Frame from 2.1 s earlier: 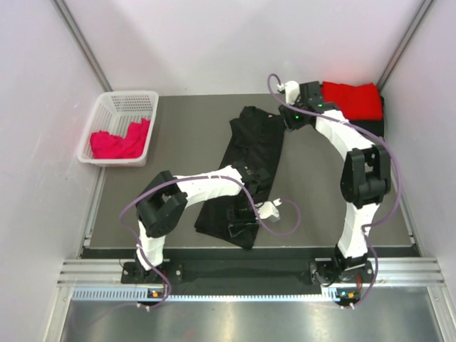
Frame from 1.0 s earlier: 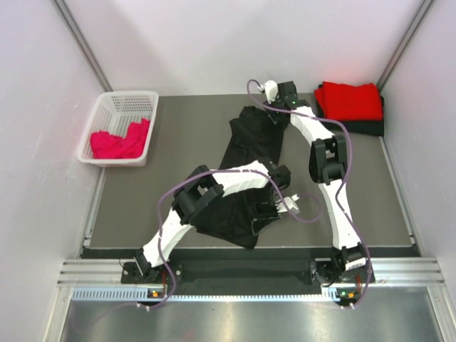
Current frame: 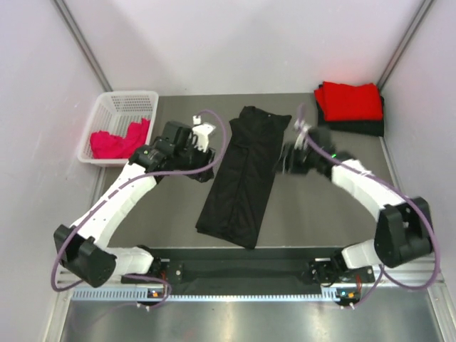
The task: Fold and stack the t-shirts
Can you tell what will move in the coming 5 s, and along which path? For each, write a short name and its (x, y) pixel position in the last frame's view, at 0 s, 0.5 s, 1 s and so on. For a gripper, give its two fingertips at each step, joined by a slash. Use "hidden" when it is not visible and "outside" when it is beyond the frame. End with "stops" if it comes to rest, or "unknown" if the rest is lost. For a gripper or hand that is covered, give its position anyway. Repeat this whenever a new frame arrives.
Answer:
black t-shirt: (244, 177) (244, 177) (244, 177) (244, 177) (244, 177) (244, 177) (247, 169) (249, 160) (251, 155) (252, 154) (252, 152)
robot's left gripper: (204, 171)/(214, 176) (192, 202)/(201, 201) (191, 212)/(201, 210) (192, 221)/(201, 219) (195, 228)/(203, 226) (198, 228)/(200, 228) (203, 215)/(203, 215) (210, 181)/(210, 181) (217, 166)/(217, 166) (224, 158)/(224, 158) (229, 151)/(229, 151)
robot's right gripper: (274, 169)/(283, 170) (260, 238)/(268, 240) (248, 239)/(256, 242) (246, 241)/(254, 243) (246, 240)/(253, 242) (246, 241)/(251, 243) (251, 234)/(251, 234) (262, 207)/(262, 207) (266, 182)/(266, 182) (270, 176)/(271, 176) (274, 162)/(274, 162)

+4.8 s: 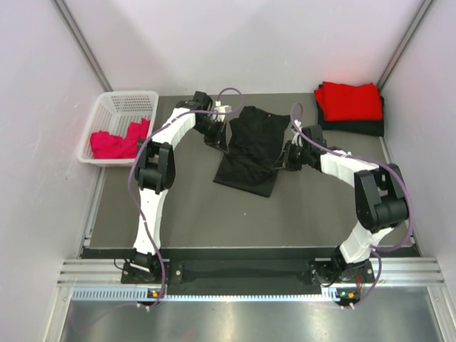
robot's left gripper: (228, 152)/(228, 152) (223, 147)/(229, 148) (210, 173)/(219, 172) (209, 182)/(217, 179) (214, 181)/(220, 178) (217, 182)/(221, 179) (220, 182)/(221, 182) (220, 182)/(220, 182) (221, 179)/(221, 179) (228, 166)/(228, 166) (229, 161)/(230, 161)
robot's right gripper: (274, 167)/(274, 167) (271, 160)/(282, 163) (267, 200)/(277, 205) (260, 194)/(268, 198) (261, 193)/(267, 197) (264, 193)/(271, 197) (266, 194)/(270, 197) (265, 192)/(267, 194) (272, 187)/(272, 187) (280, 170)/(280, 170) (284, 167)/(284, 167)

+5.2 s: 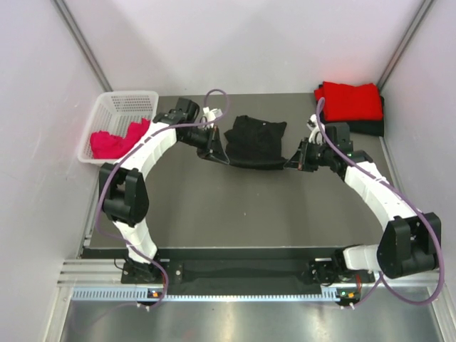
black t-shirt: (256, 143) (256, 147) (255, 141) (254, 138) (254, 138) (254, 138) (256, 138) (273, 129) (302, 116) (318, 109) (329, 95)
robot's left gripper: (228, 162)/(229, 162) (233, 140)/(233, 140) (231, 121)/(231, 121) (223, 112)/(233, 112) (235, 138)/(240, 135) (238, 149)/(243, 145) (241, 150)/(245, 147) (234, 143)/(240, 142) (229, 138)/(235, 138) (233, 140)/(240, 141) (237, 139)/(243, 140)
robot's right gripper: (286, 166)/(286, 166) (286, 146)/(286, 146) (278, 121)/(278, 121) (276, 122)/(287, 126) (278, 133)/(287, 138) (270, 136)/(278, 142) (267, 143)/(268, 144) (286, 128)/(287, 128) (311, 112)/(311, 112) (325, 104)/(326, 103) (333, 85)/(334, 85)

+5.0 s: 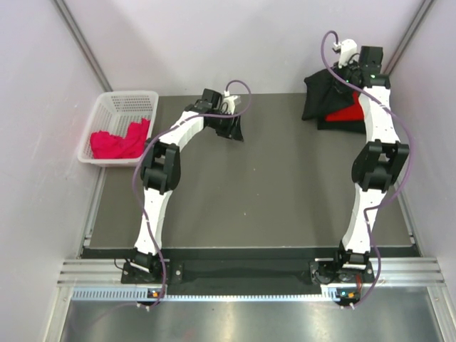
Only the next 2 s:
black t-shirt: (330, 93) (343, 93) (344, 100) (348, 98) (352, 96)
robot's right gripper: (335, 84)/(335, 84) (349, 84)/(350, 83) (355, 89)/(356, 89) (362, 88)/(362, 88) (366, 91)/(370, 89)

